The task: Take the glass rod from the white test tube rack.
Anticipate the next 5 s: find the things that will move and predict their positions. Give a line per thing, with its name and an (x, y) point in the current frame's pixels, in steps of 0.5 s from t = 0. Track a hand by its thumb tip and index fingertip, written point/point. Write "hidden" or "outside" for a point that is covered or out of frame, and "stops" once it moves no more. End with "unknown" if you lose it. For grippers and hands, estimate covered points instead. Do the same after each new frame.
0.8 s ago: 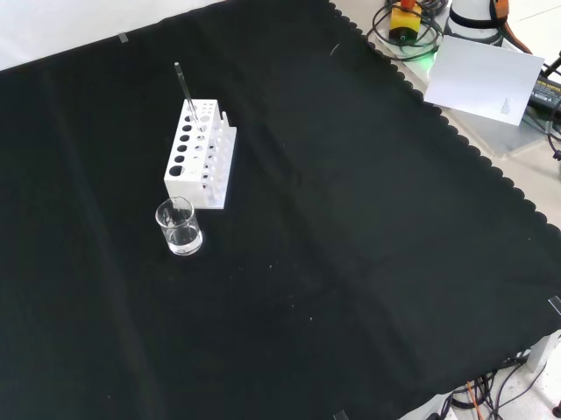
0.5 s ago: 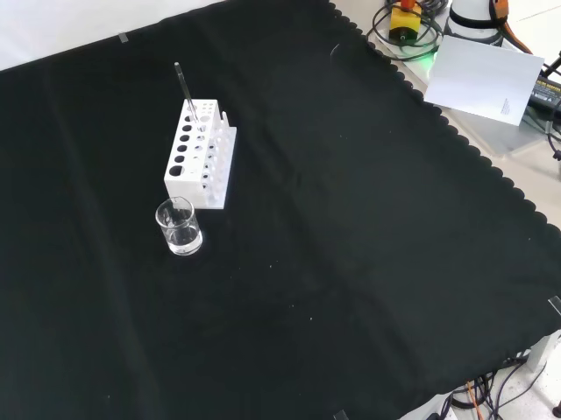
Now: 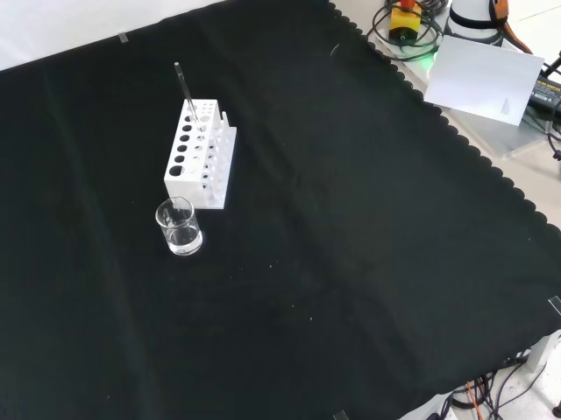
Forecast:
white robot hand: outside outside outside outside outside outside (149, 12)/(185, 17) (143, 32)/(177, 35) (144, 47)/(177, 49) (151, 54)/(182, 55) (153, 61)/(182, 62)

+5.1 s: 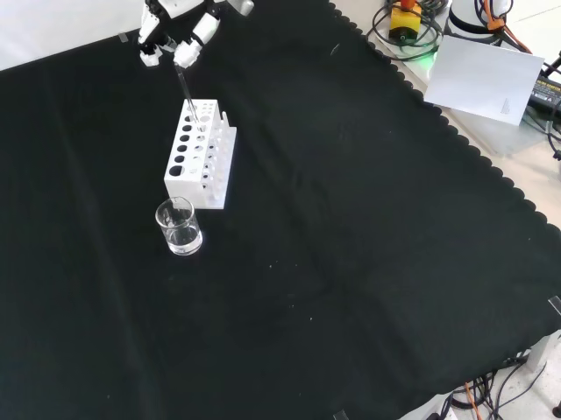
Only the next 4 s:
glass rod: (191, 103) (191, 103) (191, 103) (192, 102) (193, 99) (193, 88) (191, 65) (192, 45) (200, 41)
white robot hand: (153, 63)/(181, 64) (153, 70)/(181, 70) (163, 80)/(189, 79) (171, 79)/(189, 79) (178, 76)/(190, 77) (181, 64)/(194, 66) (179, 36)/(192, 40) (179, 12)/(193, 18) (187, 9)/(201, 15)

